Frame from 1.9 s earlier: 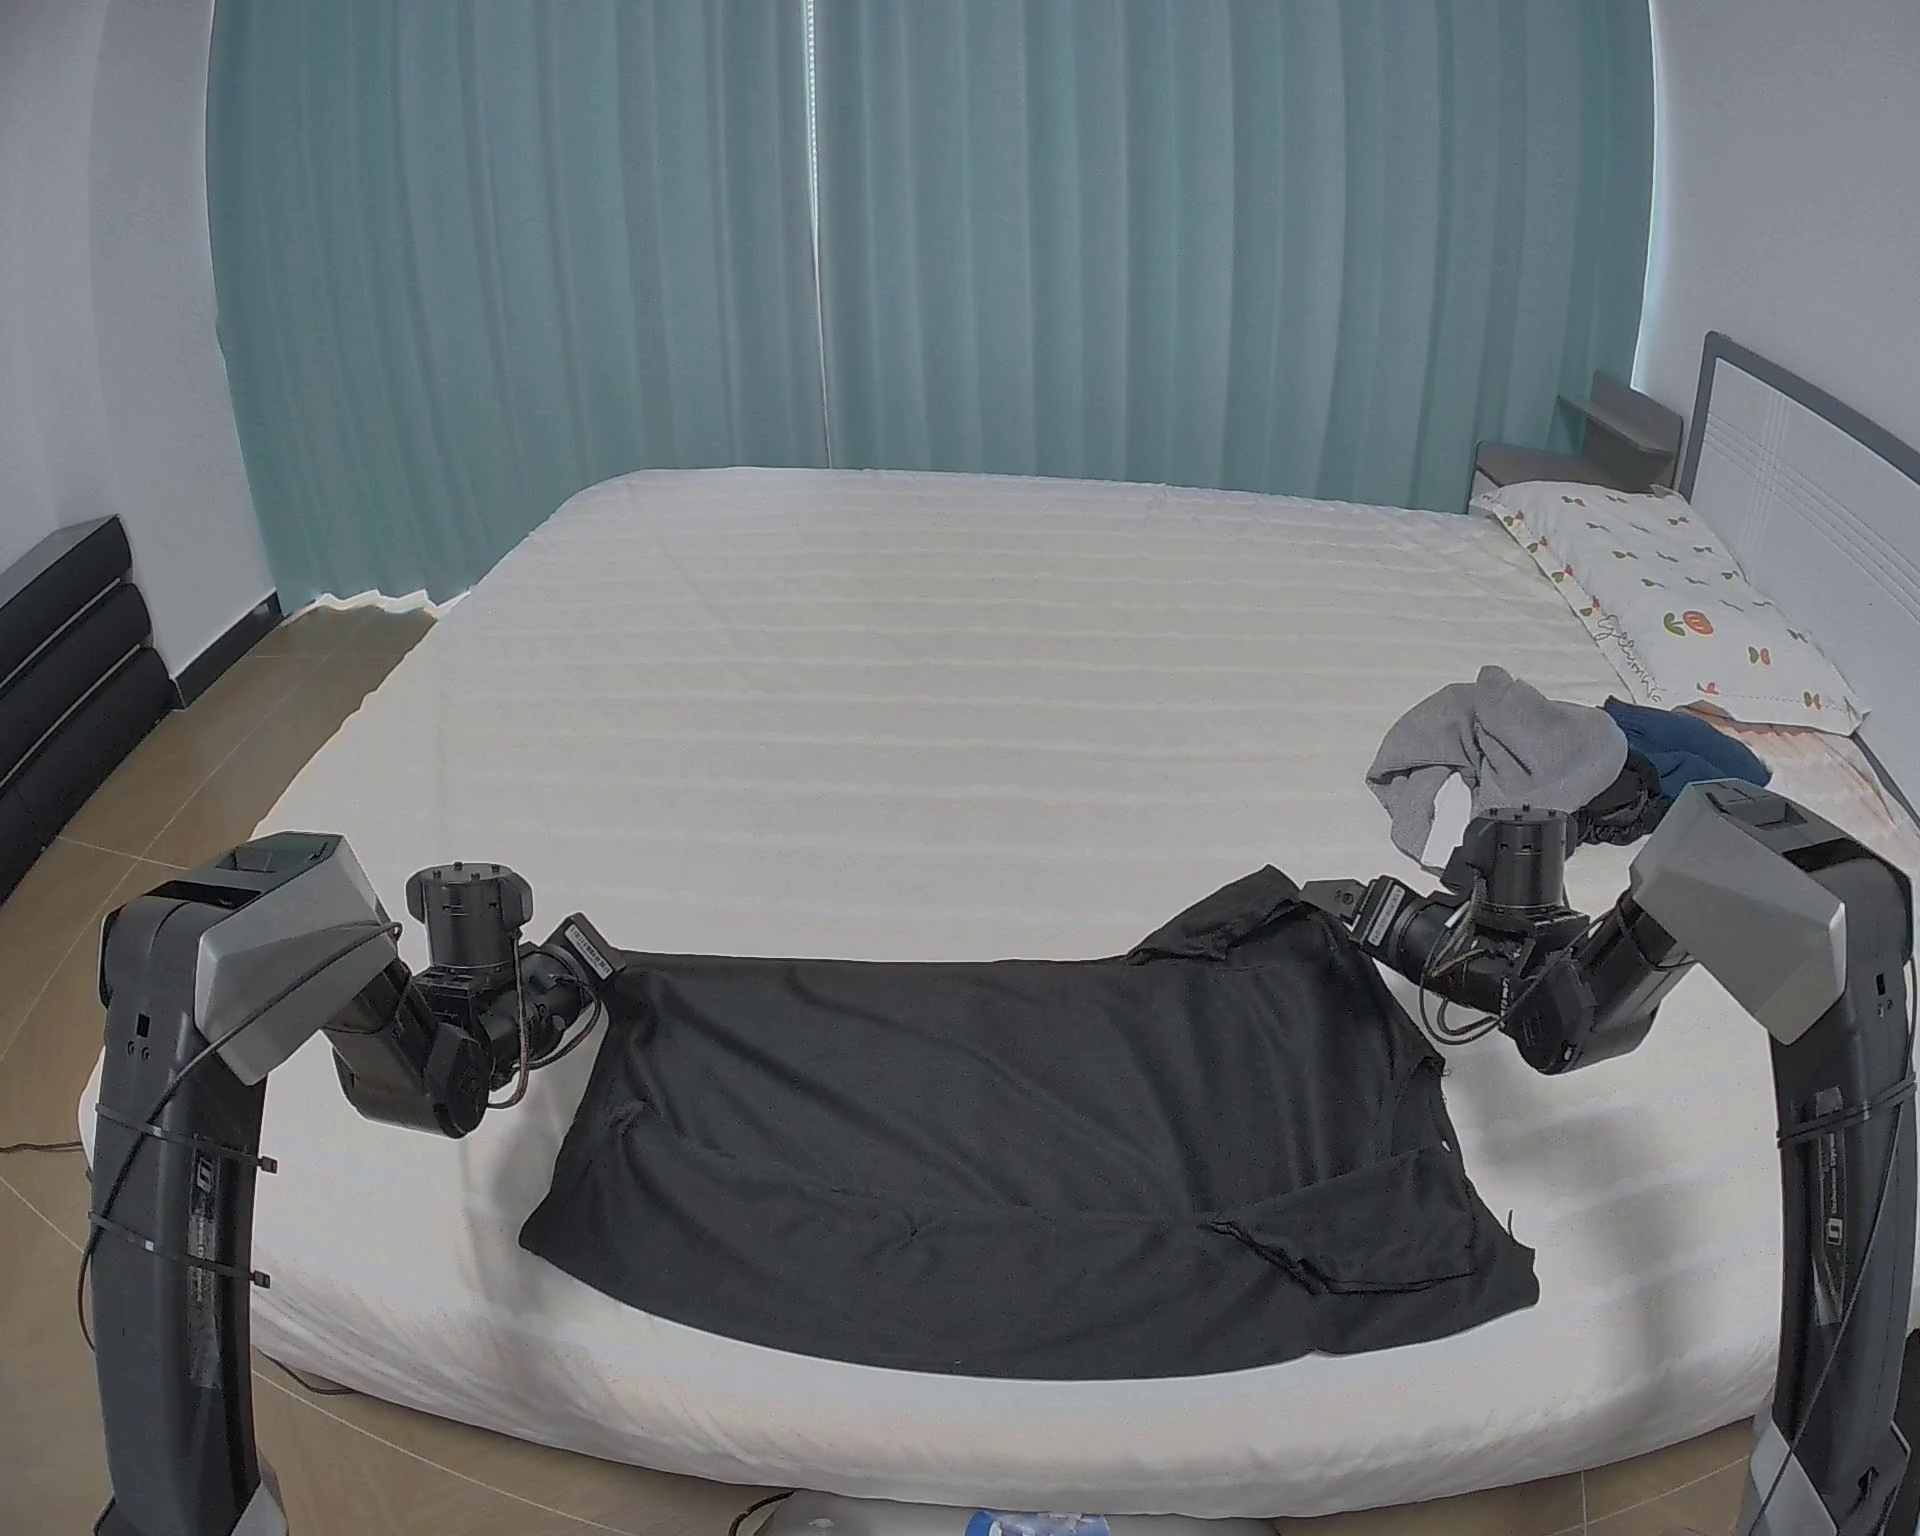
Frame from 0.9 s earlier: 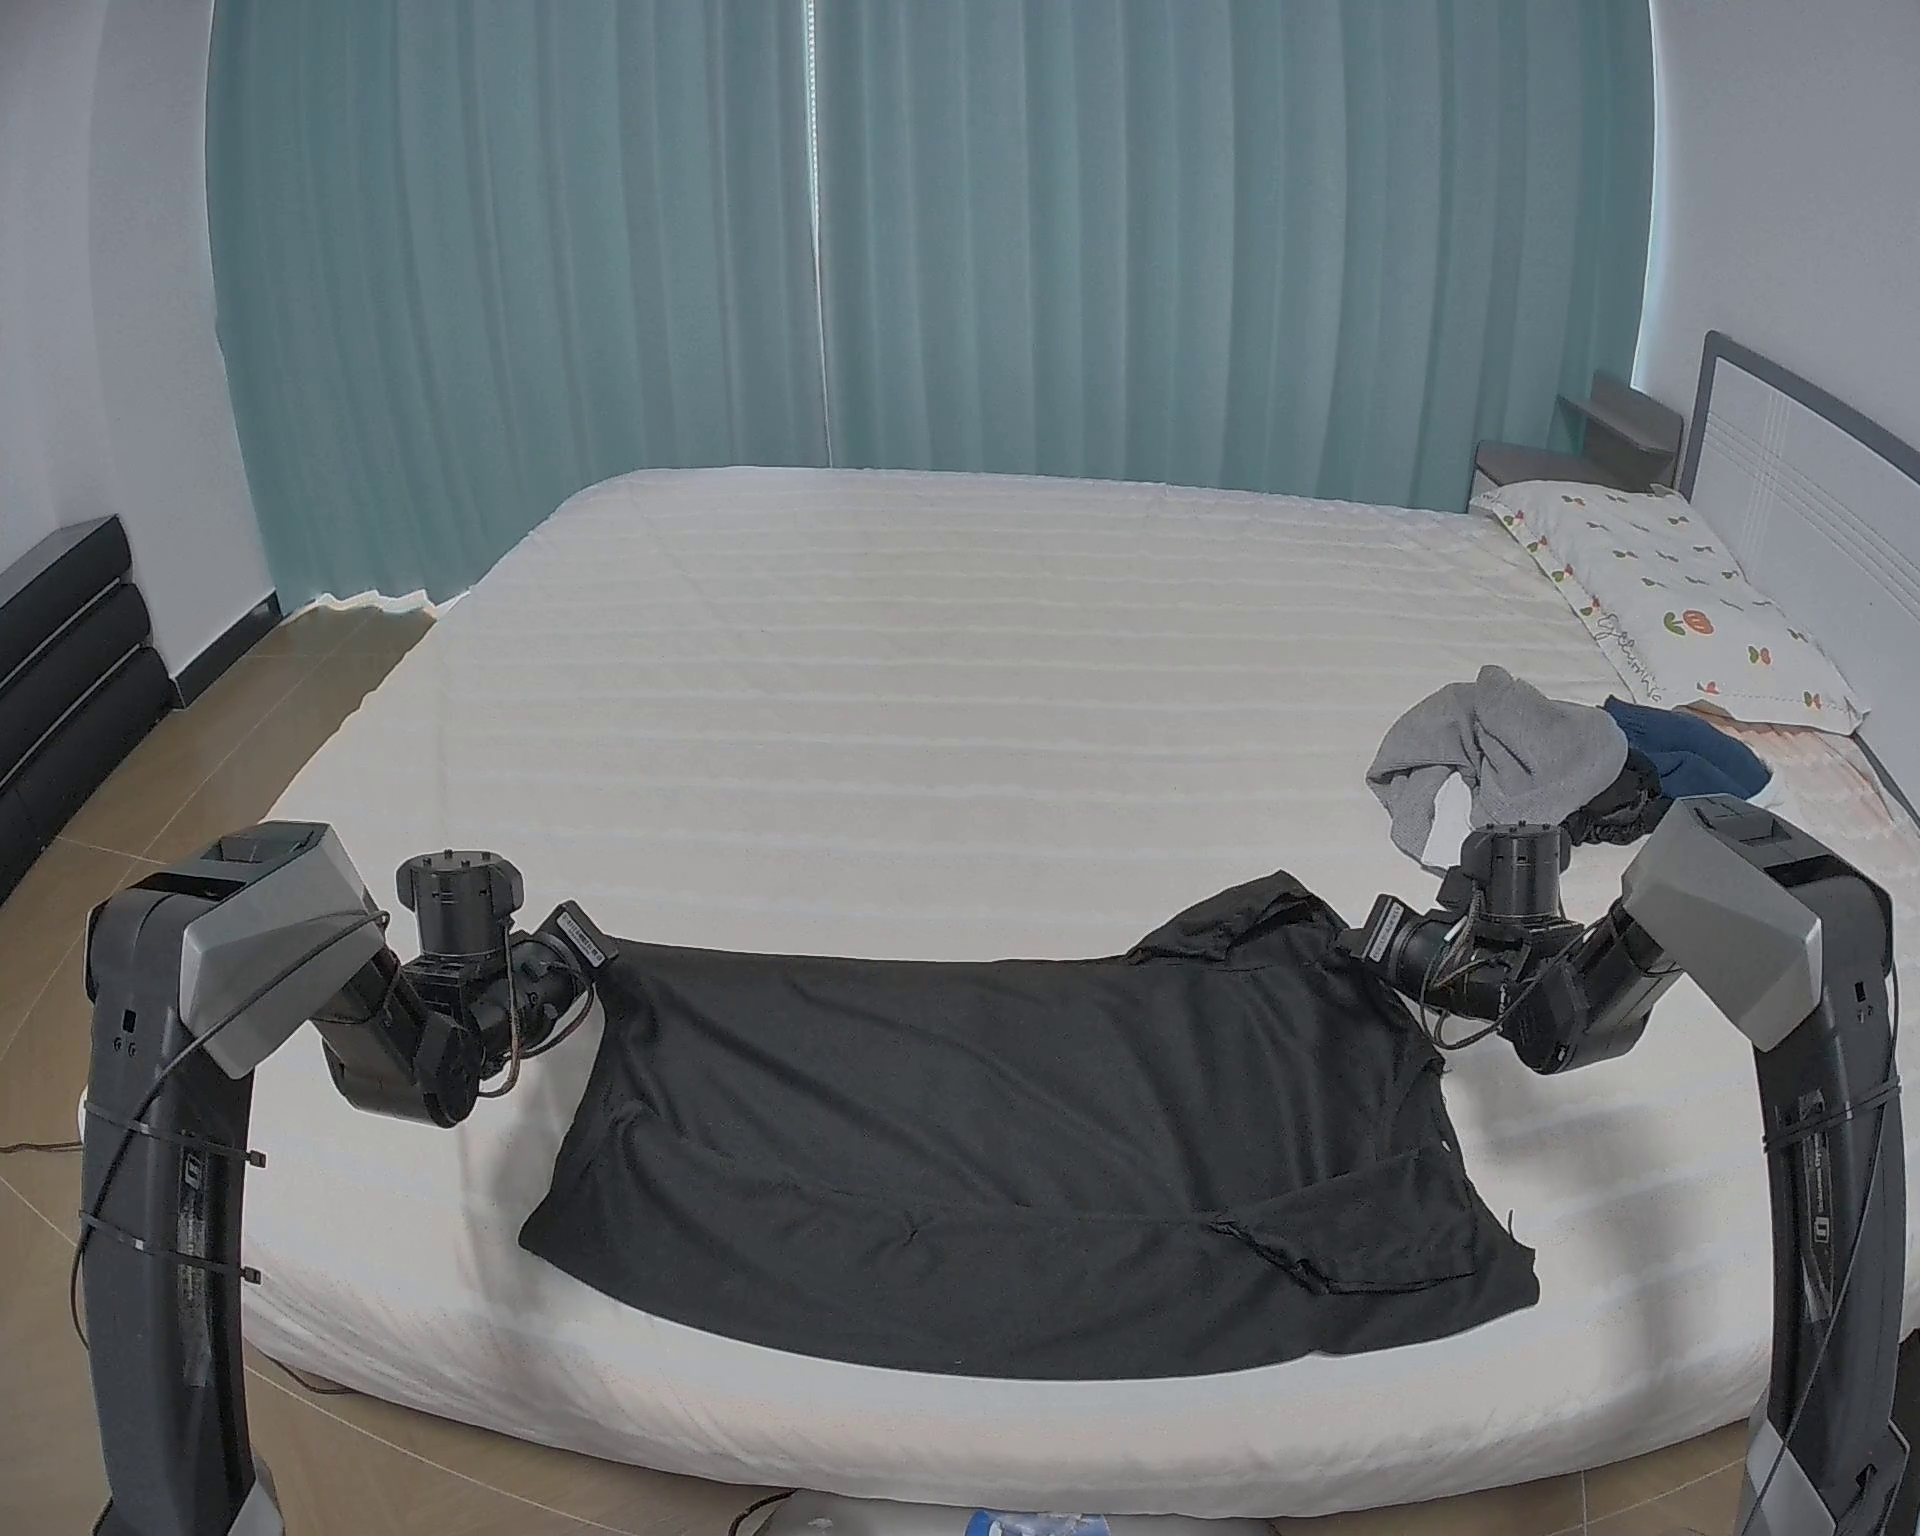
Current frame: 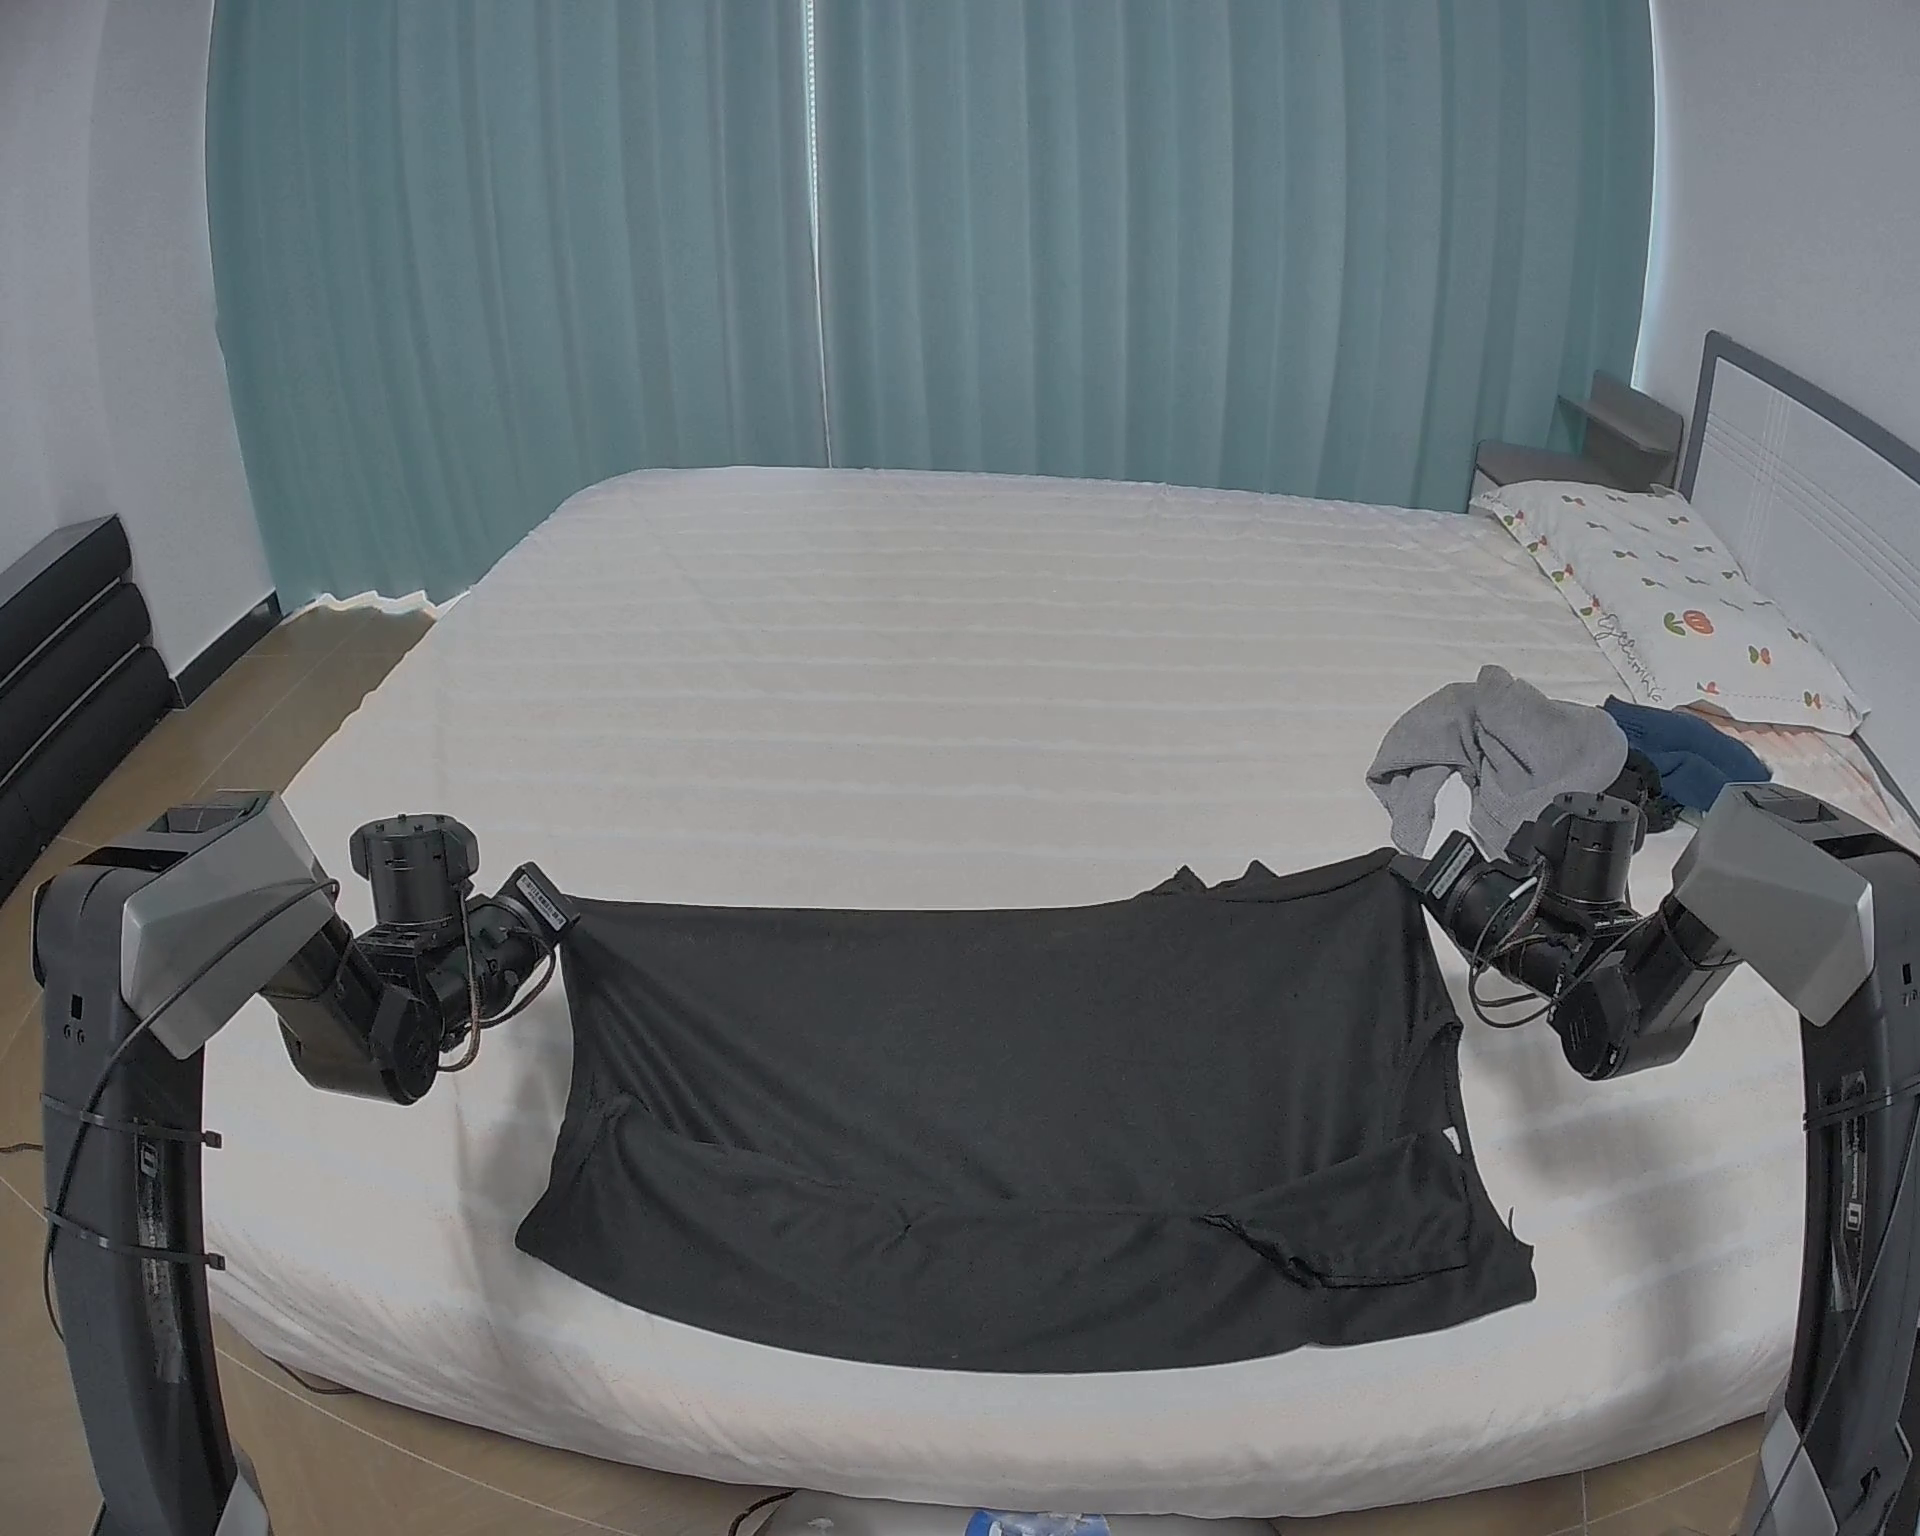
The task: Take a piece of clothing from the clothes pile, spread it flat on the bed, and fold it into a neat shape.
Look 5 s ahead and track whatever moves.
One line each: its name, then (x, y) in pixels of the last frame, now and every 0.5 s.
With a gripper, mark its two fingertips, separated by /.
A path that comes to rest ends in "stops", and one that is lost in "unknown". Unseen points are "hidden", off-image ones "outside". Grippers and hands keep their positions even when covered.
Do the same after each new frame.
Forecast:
black T-shirt: (1032, 1116) (1032, 1106) (1033, 1108) (1035, 1112) (1035, 1128) (1035, 1147) (1036, 1170) (1036, 1168) (1032, 1123) (1032, 1140) (1046, 1184)
robot's left gripper: (558, 911)/(562, 906) (558, 905)/(562, 901) (568, 908)/(572, 904) (561, 907)/(565, 903) (573, 918)/(576, 915) (561, 938)/(565, 935) (539, 1000)/(544, 997) (536, 1011)/(541, 1008) (549, 905)/(553, 901) (557, 946)/(561, 942) (540, 1057)/(545, 1055)
robot's right gripper: (1407, 851)/(1409, 855) (1429, 843)/(1432, 847) (1447, 853)/(1450, 857) (1447, 866)/(1449, 870) (1415, 891)/(1418, 895) (1444, 924)/(1447, 928) (1464, 1013)/(1467, 1016) (1472, 994)/(1475, 996) (1434, 871)/(1438, 873) (1428, 924)/(1432, 926) (1457, 1055)/(1461, 1056)

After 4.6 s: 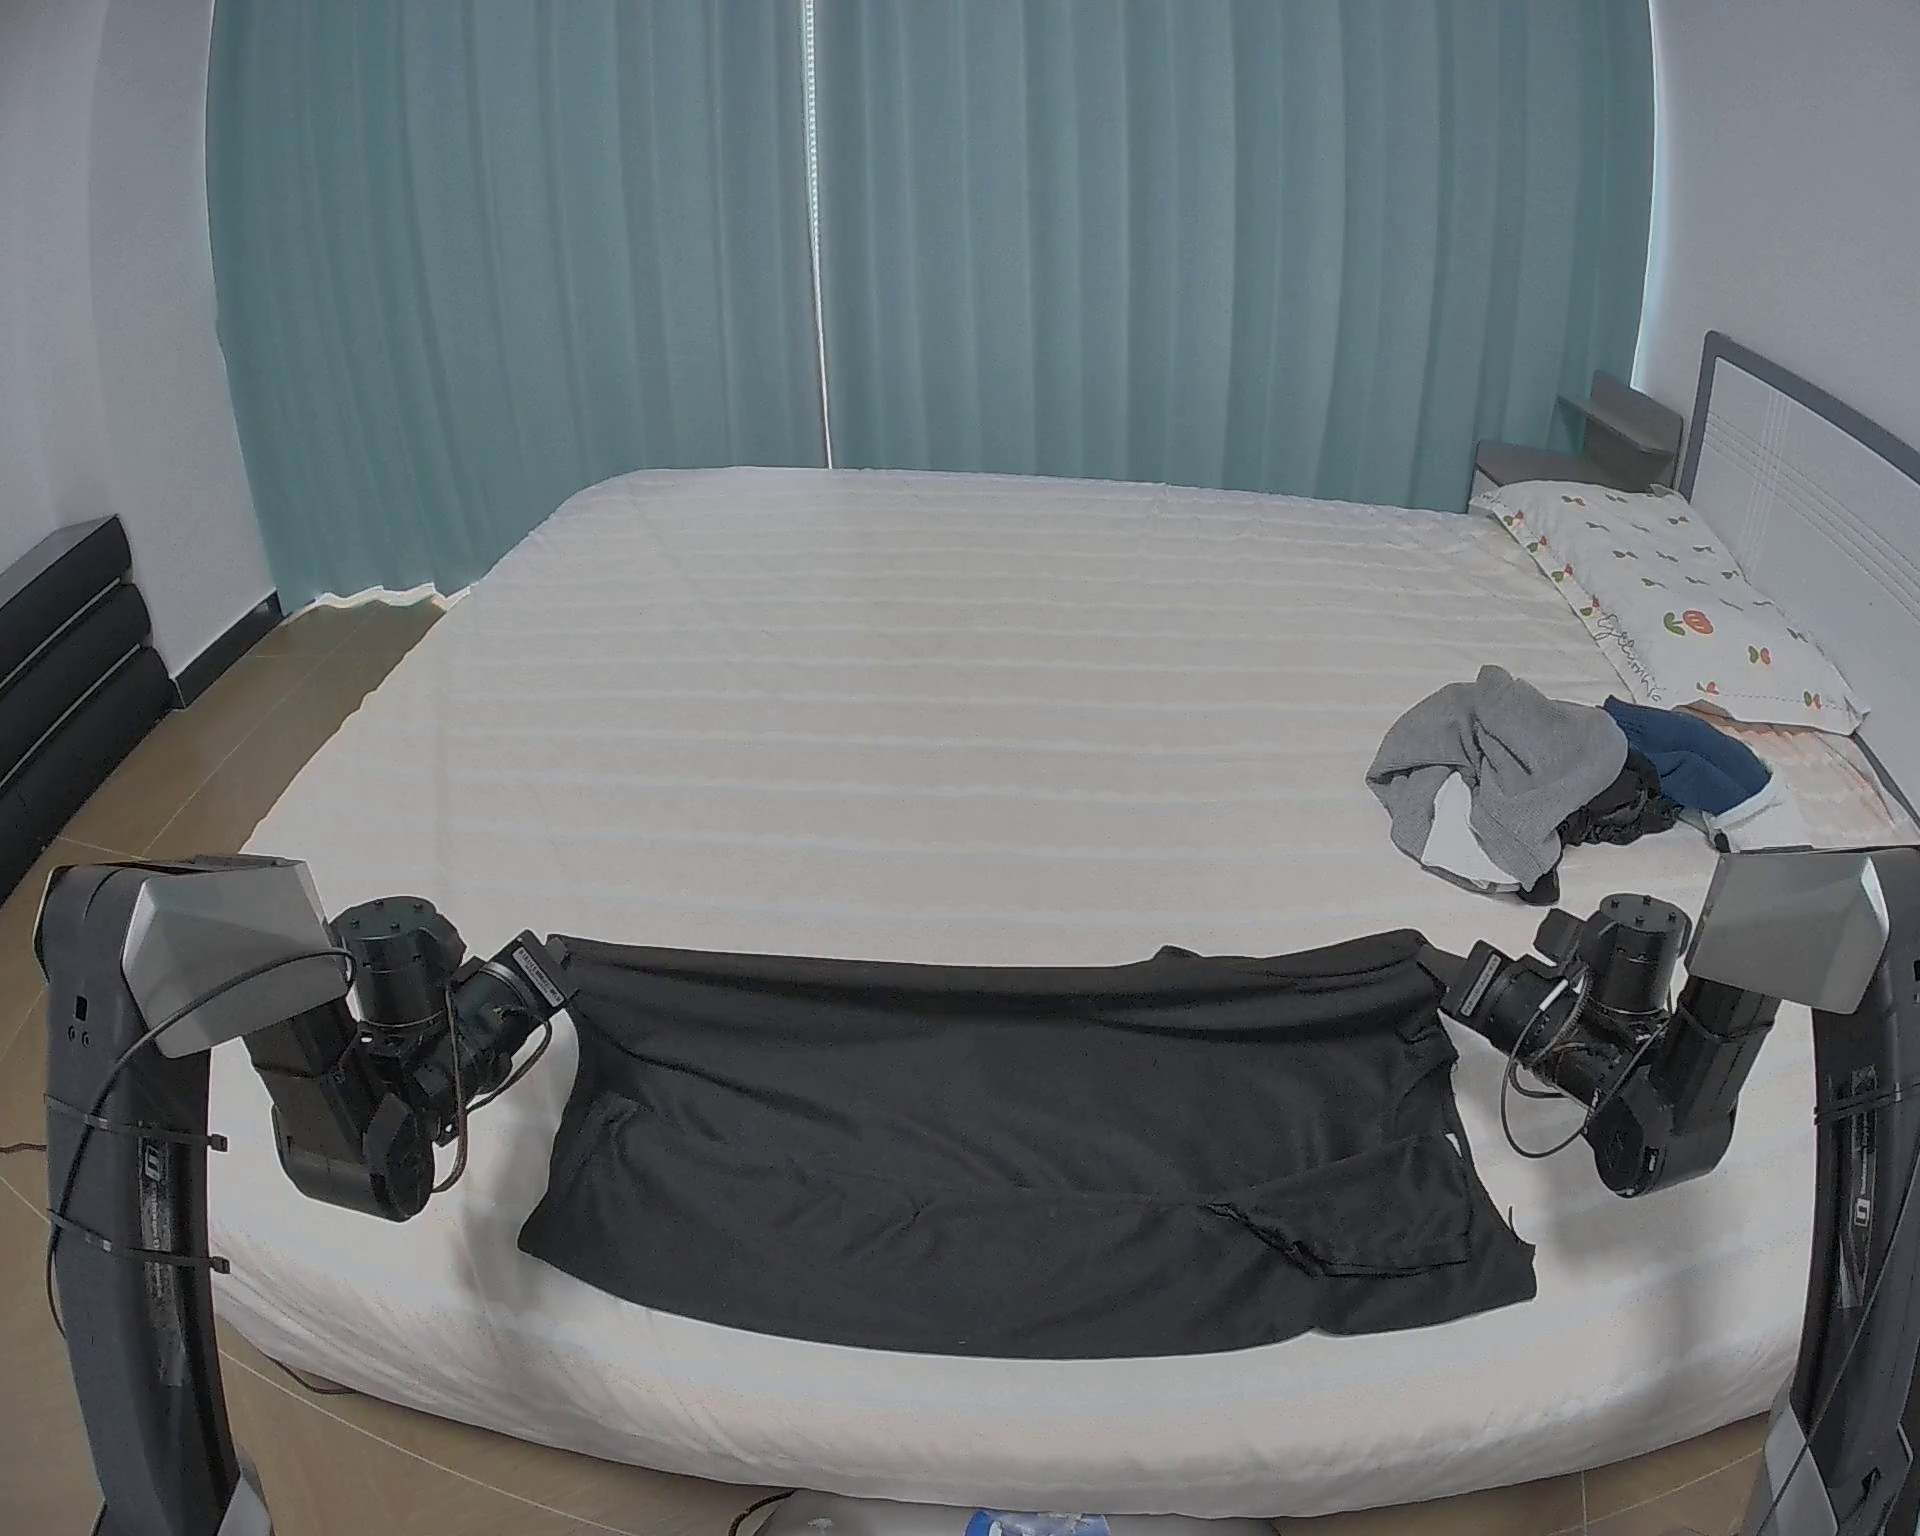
black T-shirt: (1032, 1146) (1050, 1194) (1053, 1201) (1056, 1206) (1056, 1206) (1056, 1206) (1056, 1206) (1053, 1203) (1044, 1197) stops
robot's left gripper: (551, 952)/(556, 949) (541, 1096)/(546, 1094) (533, 1130)/(539, 1128) (518, 1146)/(548, 1135) (477, 1109)/(559, 1055) (533, 1065)/(617, 1003) (568, 1079)/(629, 1036) (552, 1039)/(556, 1035) (537, 1027)/(541, 1023) (540, 1028)/(544, 1023) (543, 1043)/(562, 1023)
robot's right gripper: (1434, 939)/(1437, 942) (1458, 1099)/(1462, 1100) (1471, 1136)/(1475, 1137) (1469, 1138)/(1489, 1144) (1473, 1061)/(1525, 1112) (1450, 1034)/(1492, 1100) (1441, 1050)/(1482, 1119) (1439, 1024)/(1481, 1093) (1423, 1025)/(1460, 1079) (1456, 1014)/(1459, 1018) (1448, 983)/(1477, 1028)

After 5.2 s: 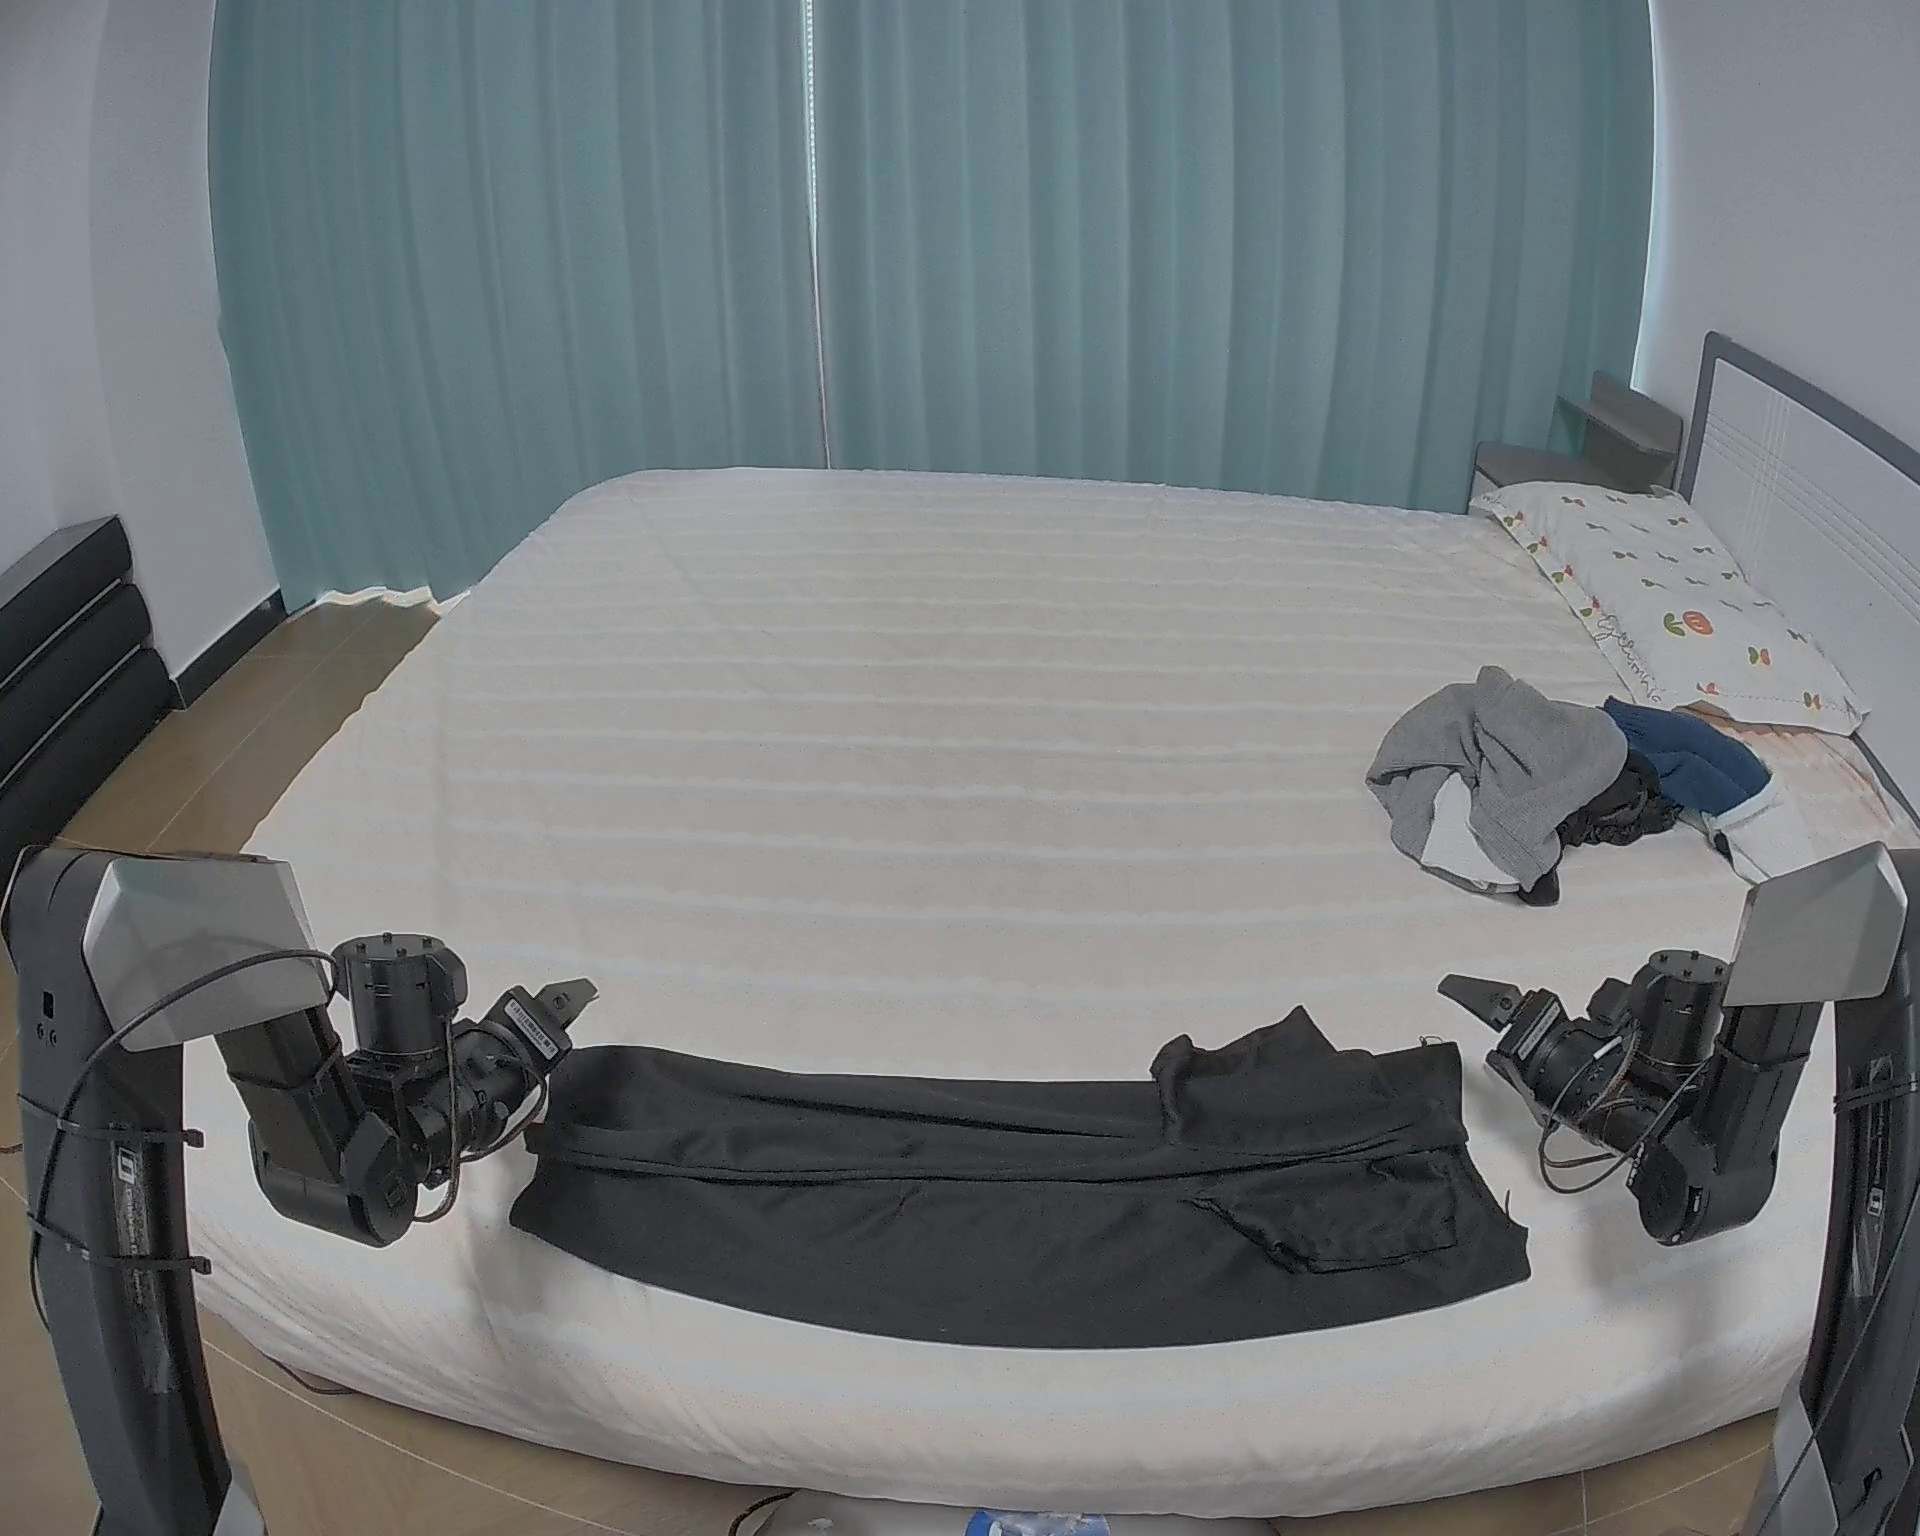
black T-shirt: (1041, 1188) (1041, 1188) (1038, 1122) (1038, 1095) (1032, 1095) (1026, 1095) (1026, 1095) (1021, 1100) (1018, 1117) stops
robot's left gripper: (518, 1067)/(586, 992) (485, 1106)/(558, 1019) (497, 1198)/(568, 1107) (530, 1165)/(608, 1078) (558, 1127)/(563, 1122) (533, 1156)/(538, 1151) (535, 1158)/(539, 1154) (525, 1171)/(529, 1167) (517, 1203)/(522, 1199) (484, 1248)/(573, 1171) (493, 1200)/(555, 1099)
robot's right gripper: (1454, 972)/(1497, 1044) (1478, 976)/(1517, 1059) (1489, 1033)/(1516, 1136) (1465, 1059)/(1493, 1163) (1418, 1093)/(1465, 1191) (1401, 1127)/(1457, 1217) (1419, 1163)/(1425, 1170) (1447, 1164)/(1450, 1169) (1461, 1181)/(1464, 1186) (1432, 1130)/(1499, 1210) (1404, 1056)/(1458, 1152)

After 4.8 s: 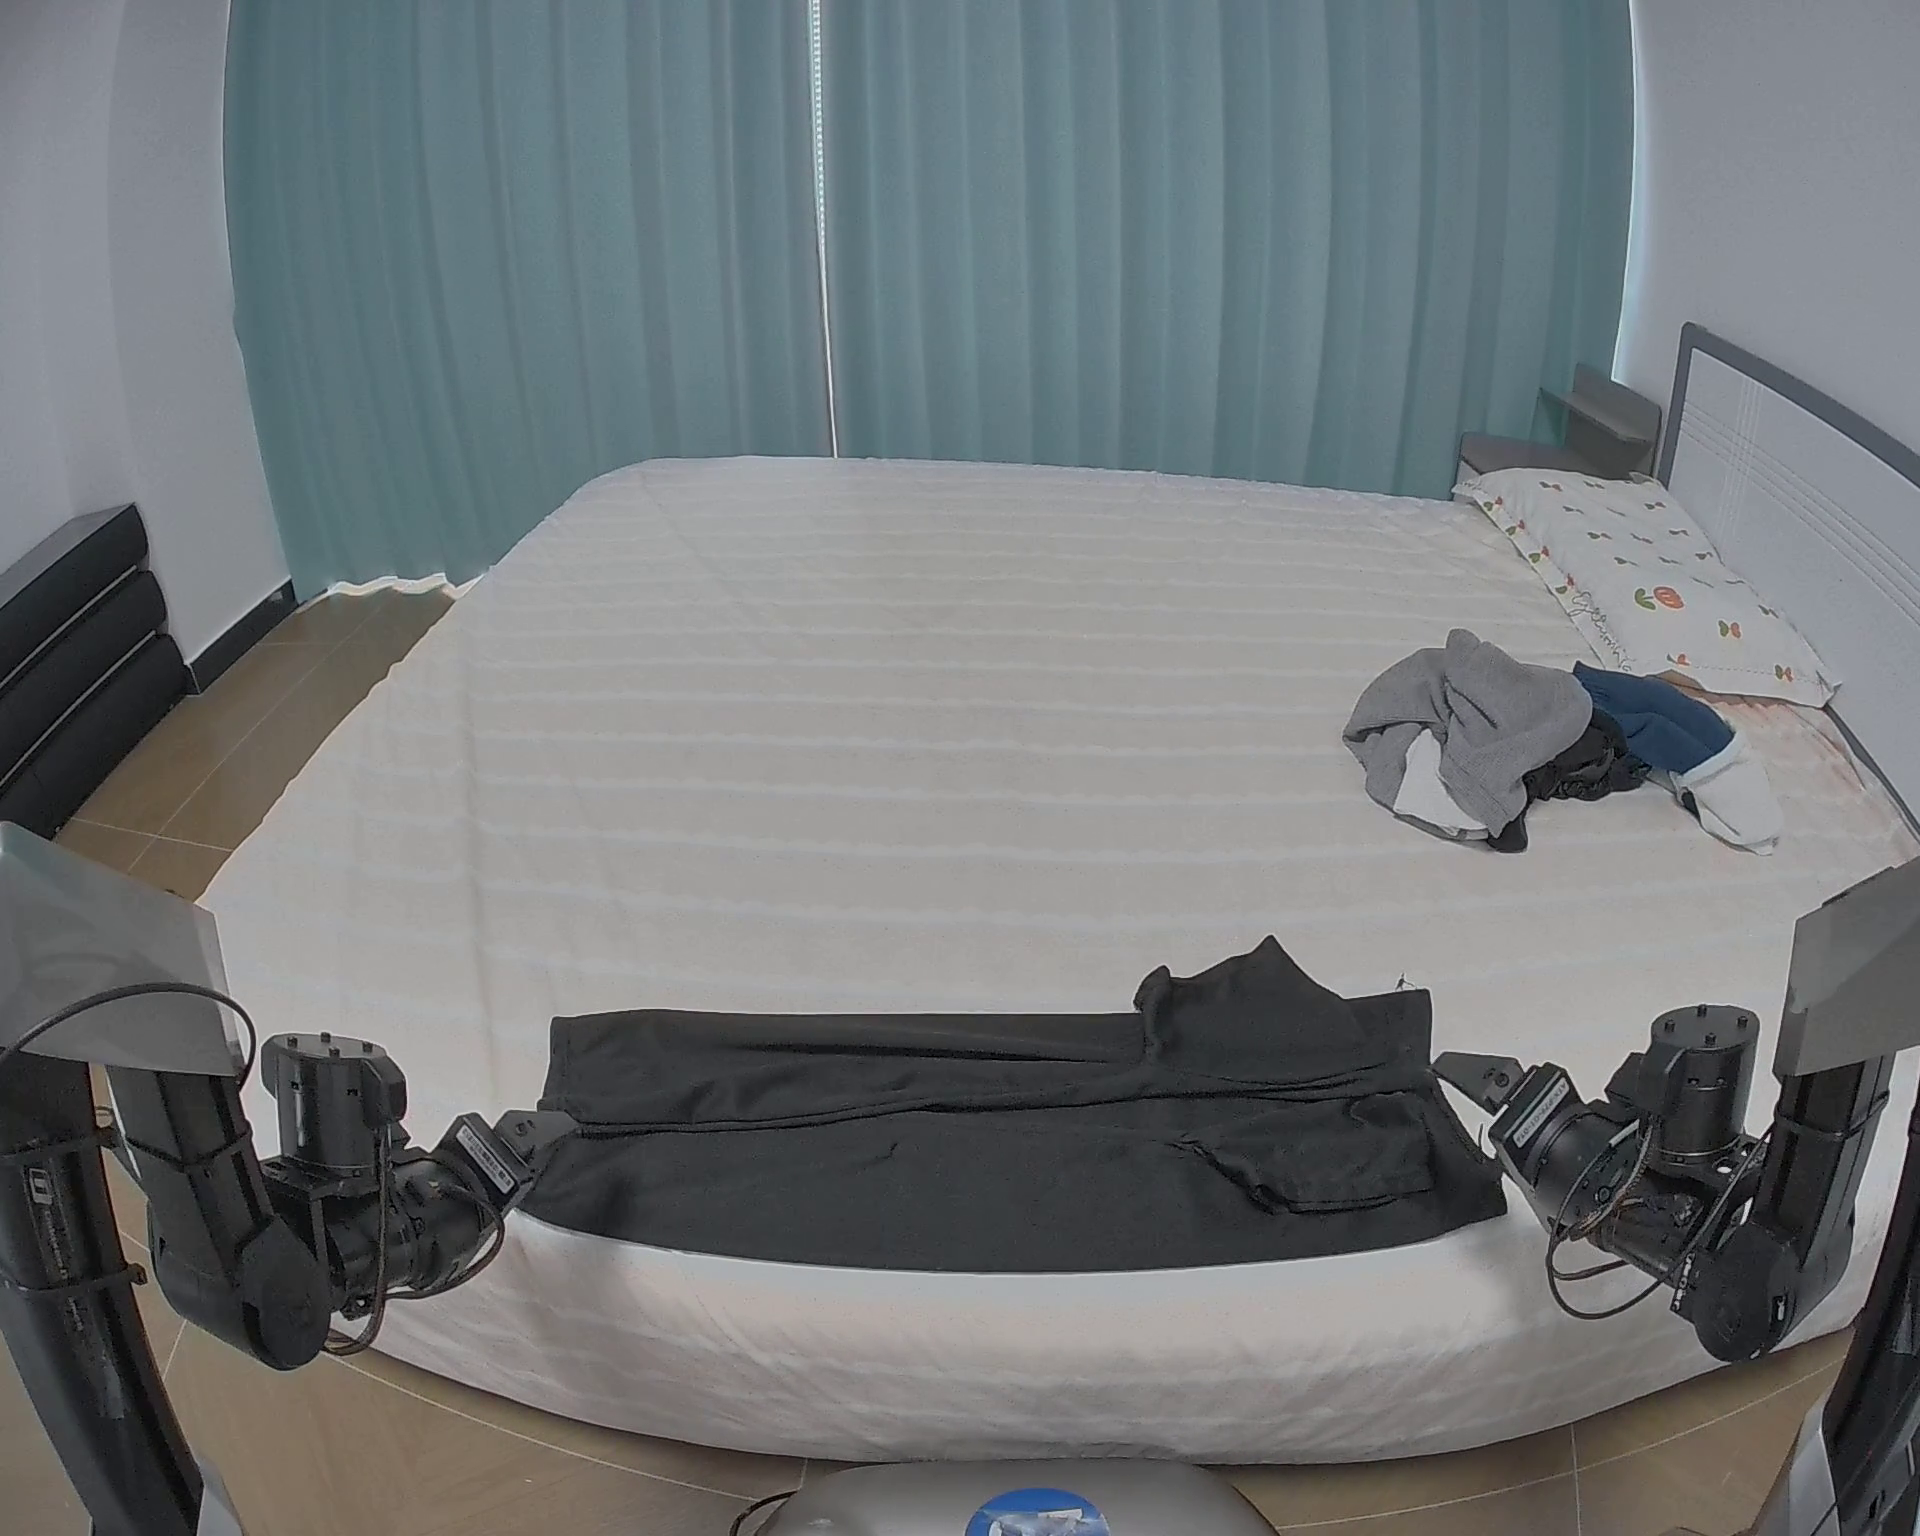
robot's left gripper: (495, 1218)/(567, 1126) (495, 1187)/(551, 1082) (511, 1197)/(566, 1092) (515, 1203)/(573, 1100) stops
robot's right gripper: (1443, 1051)/(1500, 1143) (1363, 1080)/(1417, 1175) (1317, 1101)/(1370, 1195) (1303, 1122)/(1362, 1212) (1315, 1130)/(1359, 1195) (1334, 1172)/(1337, 1177) (1342, 1210)/(1348, 1217) (1343, 1127)/(1409, 1214) (1330, 1140)/(1394, 1229) (1307, 1112)/(1367, 1204) (1341, 1113)/(1416, 1195)

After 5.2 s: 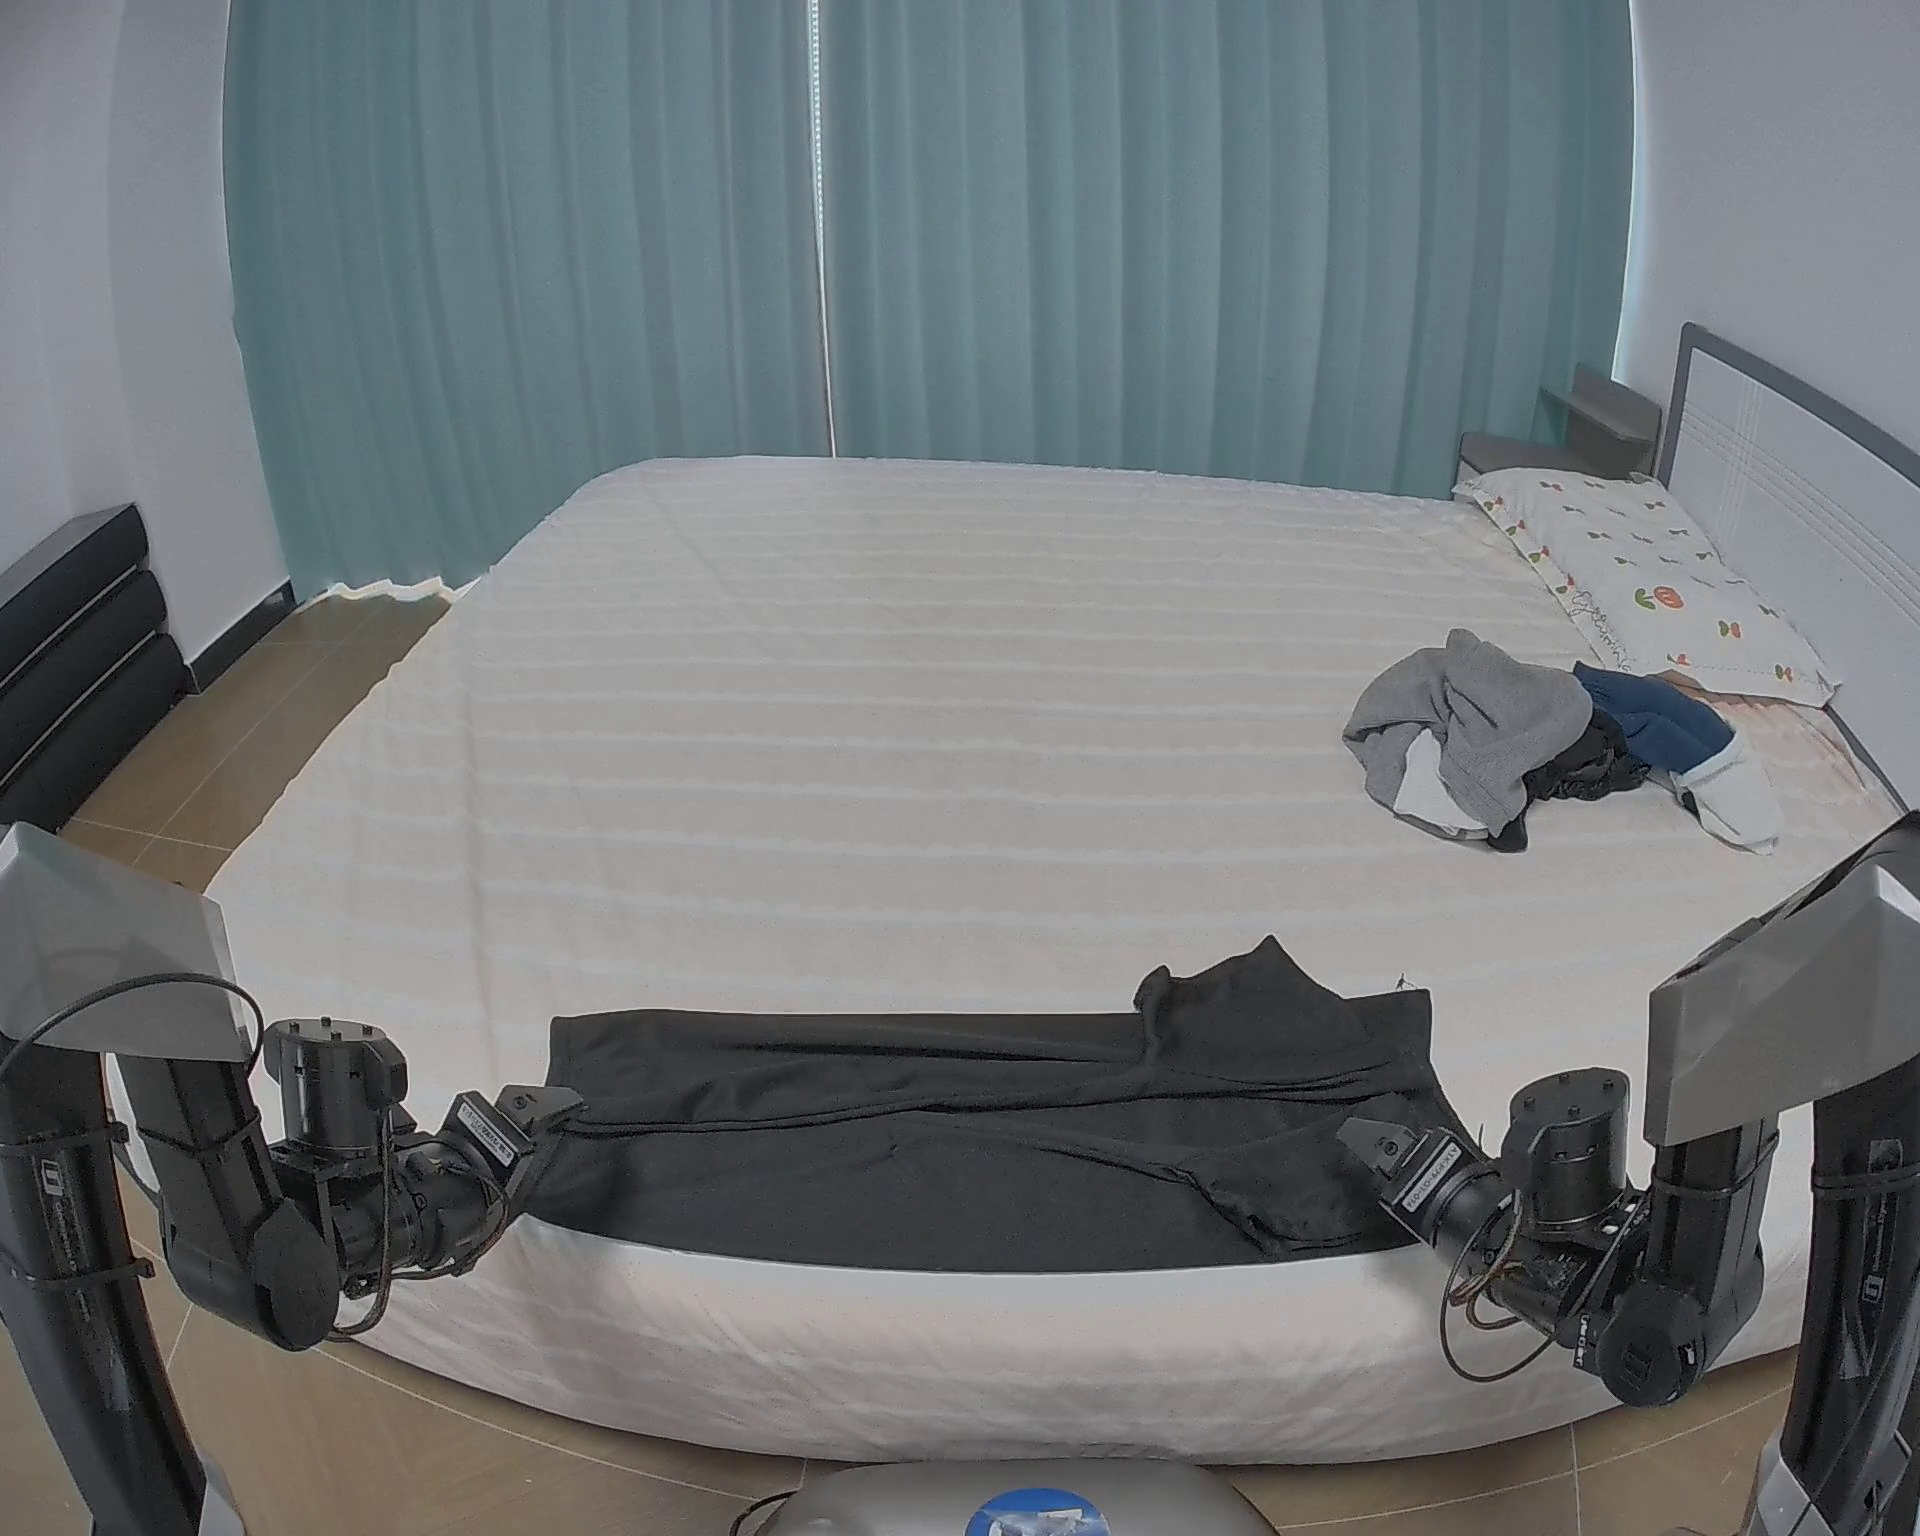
black T-shirt: (1020, 1131) (1020, 1131) (1020, 1131) (1020, 1131) (1020, 1131) (1023, 1191) stops
robot's left gripper: (518, 1206)/(576, 1104) (518, 1207)/(576, 1104) (516, 1199)/(573, 1095) (515, 1164)/(571, 1059) (514, 1151)/(565, 1044) (514, 1146)/(566, 1039) (473, 1110)/(534, 1011) (496, 1168)/(574, 1077) (560, 1219)/(660, 1139) (570, 1166)/(659, 1077) (528, 1080)/(585, 975)
robot's right gripper: (1355, 1115)/(1434, 1193) (1388, 1050)/(1464, 1132) (1337, 1056)/(1393, 1149) (1371, 1035)/(1409, 1141) (1437, 1000)/(1464, 1112) (1437, 1009)/(1464, 1121) (1431, 1029)/(1461, 1141) (1418, 1049)/(1451, 1159) (1408, 1061)/(1443, 1169) stops

